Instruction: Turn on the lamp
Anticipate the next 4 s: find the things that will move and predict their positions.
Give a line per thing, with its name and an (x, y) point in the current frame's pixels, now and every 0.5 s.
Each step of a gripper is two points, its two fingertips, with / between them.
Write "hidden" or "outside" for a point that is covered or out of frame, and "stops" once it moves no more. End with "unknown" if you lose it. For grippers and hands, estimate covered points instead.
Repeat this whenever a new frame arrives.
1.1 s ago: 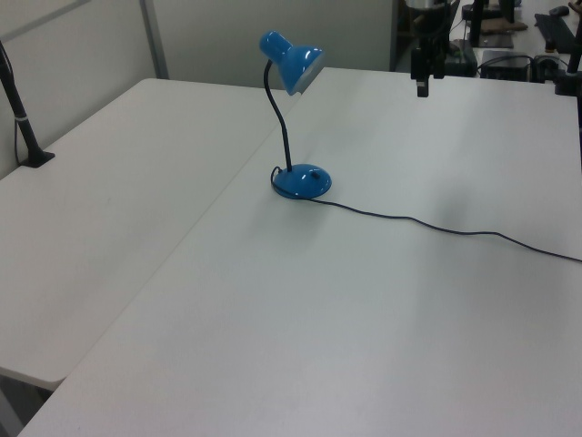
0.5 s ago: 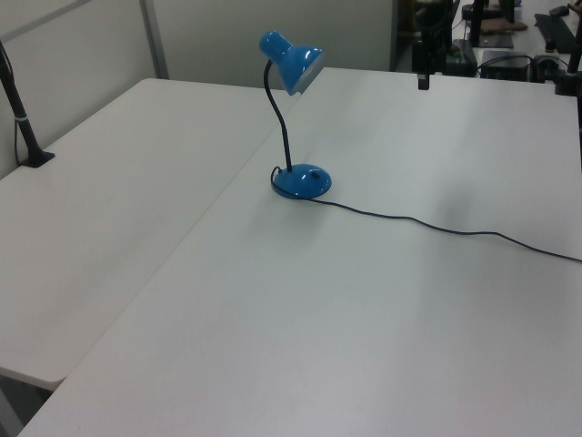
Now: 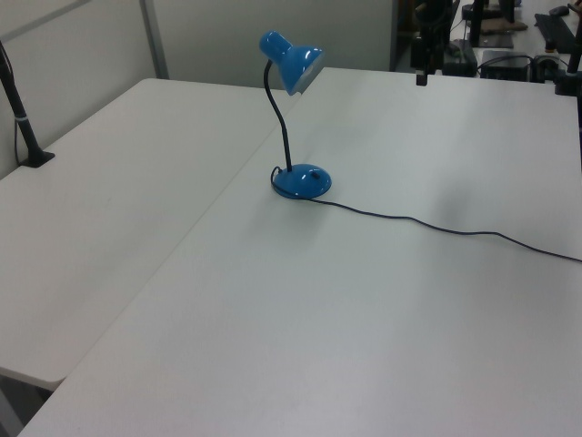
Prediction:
gripper: (438, 69)/(422, 85) (397, 91)/(395, 93) (352, 119)/(352, 120) (329, 152)/(329, 152) (320, 162)/(320, 162) (316, 169)/(316, 169) (311, 171)/(311, 171) (315, 157)/(315, 157) (392, 109)/(387, 113)

